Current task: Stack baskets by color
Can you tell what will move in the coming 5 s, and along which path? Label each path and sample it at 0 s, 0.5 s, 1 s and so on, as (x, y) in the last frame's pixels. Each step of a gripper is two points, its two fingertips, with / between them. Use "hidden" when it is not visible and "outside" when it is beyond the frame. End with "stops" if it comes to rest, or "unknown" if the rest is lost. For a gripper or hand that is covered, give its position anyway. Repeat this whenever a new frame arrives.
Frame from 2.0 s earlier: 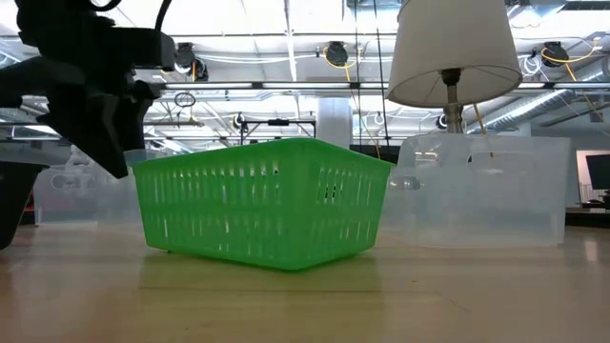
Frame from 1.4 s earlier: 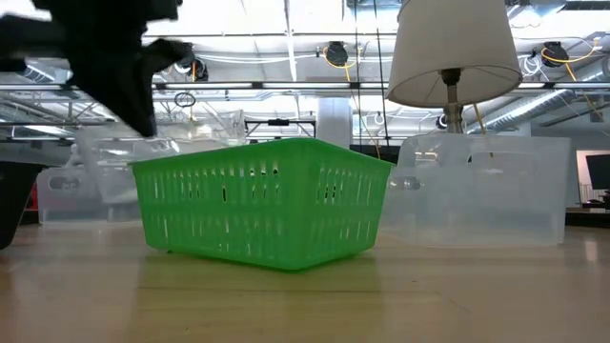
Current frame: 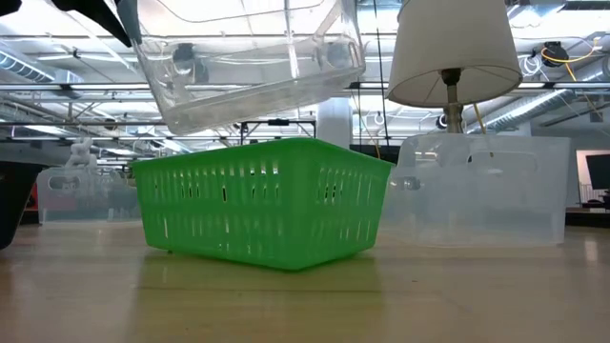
clear plastic bin: (244, 51) (237, 64) (235, 66) (253, 51) (271, 36) (292, 23) (323, 18) (354, 12) (358, 14) (357, 15) (346, 34)
robot's left gripper: (136, 43)/(133, 45) (125, 55)/(123, 56) (109, 60)/(108, 61) (176, 46)/(160, 57) outside/(193, 21) outside/(207, 20) outside outside outside outside outside
robot's right gripper: outside outside (342, 75)/(314, 56) (338, 72)/(336, 71) (339, 55)/(339, 55) (357, 25)/(357, 25) outside outside outside (369, 1)/(369, 1) (353, 26)/(353, 26)

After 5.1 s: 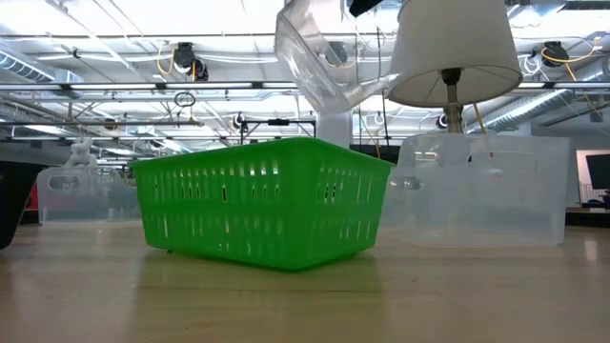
clear plastic bin: (343, 38) (355, 46) (341, 43) (335, 28) (347, 22) (378, 29) (419, 31) (462, 29) (472, 65) (461, 71) (460, 82)
robot's left gripper: outside (339, 4)/outside outside outside outside outside outside outside outside outside outside
robot's right gripper: (352, 28)/(352, 28) (352, 28)/(352, 28) (356, 25)/(354, 23) outside outside/(386, 4) (401, 8)/(401, 9) outside outside (497, 53)/(497, 53) (492, 54)/(491, 54) (497, 70)/(496, 70)

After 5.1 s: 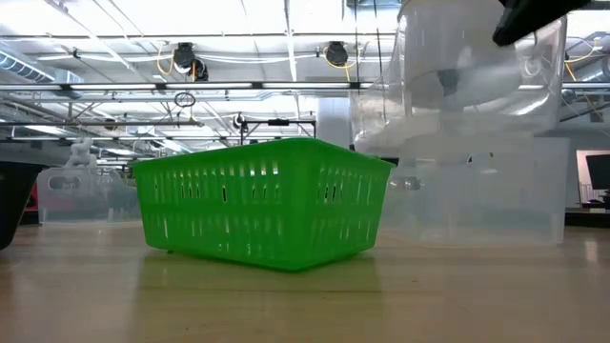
clear plastic bin: (459, 84) (458, 111) (456, 138) (455, 163) (455, 173) stops
frosted plastic bin: (471, 191) (468, 191) (466, 191) (461, 191) (457, 191) (457, 191) (455, 191) stops
robot's left gripper: outside outside outside outside outside outside outside outside outside (337, 16)/outside (346, 149)/(378, 139)
robot's right gripper: (496, 58)/(495, 58) (496, 89)/(495, 88) (492, 104)/(491, 104) (483, 124)/(480, 124) (477, 100)/(457, 106) (550, 108)/(531, 114) (553, 166)/(545, 166) (549, 158)/(540, 160) (560, 130)/(551, 133) (573, 87)/(563, 93) (574, 77)/(563, 83)

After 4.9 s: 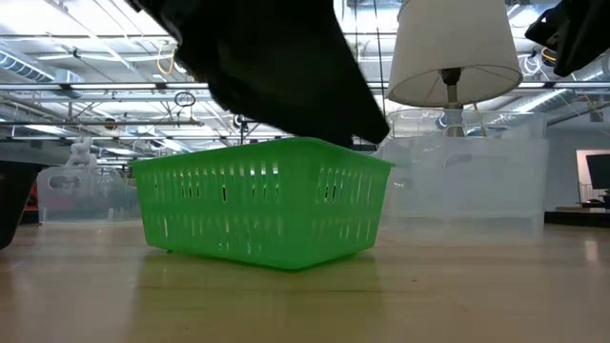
green slotted basket: (262, 203) (236, 205) (239, 202) (239, 202) (243, 204) (242, 158) (263, 59) (290, 106) (295, 147) (295, 160) (295, 173)
robot's left gripper: (351, 140)/(383, 129) (294, 162)/(300, 162) (306, 92)/(315, 73) (287, 134)/(293, 128) (260, 182)/(261, 186) (227, 129)/(226, 129) (261, 48)/(260, 49) (291, 95)/(291, 95) (297, 137)/(296, 138) (296, 150)/(296, 151) (296, 157)/(295, 158)
robot's right gripper: (573, 77)/(563, 83) (574, 78)/(564, 84) (573, 78)/(562, 83) (571, 76)/(561, 82) (571, 76)/(561, 82) (570, 77)/(560, 82) (558, 77)/(549, 81) (557, 76)/(547, 80) (555, 72)/(545, 77) (547, 68)/(538, 72) (547, 68)/(538, 72)

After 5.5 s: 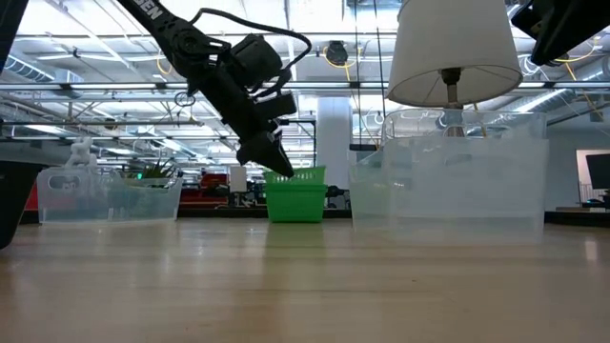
black slotted basket: (11, 203) (11, 203) (11, 203) (11, 203) (11, 203) (11, 203) (11, 203) (11, 203) (8, 196) (88, 61) (277, 57)
robot's left gripper: (294, 173)/(293, 176) (290, 145)/(292, 149) (255, 93)/(256, 92) (183, 120)/(179, 124) (99, 142)/(80, 143) outside outside outside outside (129, 73)/(129, 73) (273, 51)/(273, 51)
robot's right gripper: (547, 67)/(537, 71) (547, 66)/(537, 71) (545, 64)/(536, 69) (542, 57)/(532, 62) (541, 53)/(531, 59) (541, 52)/(531, 58) (538, 45)/(528, 52) (537, 43)/(527, 50) (528, 27)/(518, 35) outside (394, 16)/(393, 19)

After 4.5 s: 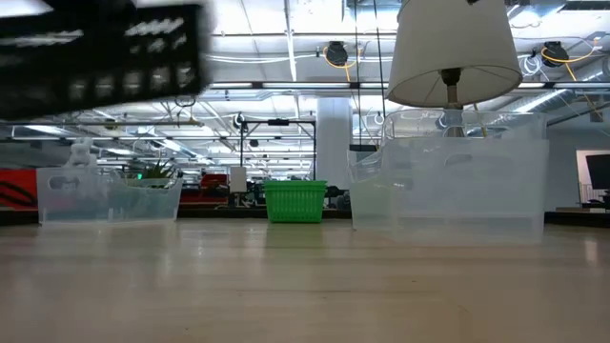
black slotted basket: (88, 61) (277, 57) (309, 91) (316, 83) (324, 75) (382, 51) (473, 16) hidden hidden hidden hidden
robot's left gripper: (129, 73)/(129, 73) (273, 51)/(273, 51) (303, 84)/(303, 84) (312, 81)/(312, 81) (332, 56)/(332, 56) (358, 9)/(362, 3) outside outside outside outside outside
robot's right gripper: outside (394, 16)/(393, 19) (356, 31)/(355, 32) (347, 56)/(350, 50) (351, 66)/(351, 65) (360, 63)/(360, 63) (456, 39)/(455, 40) outside outside outside outside

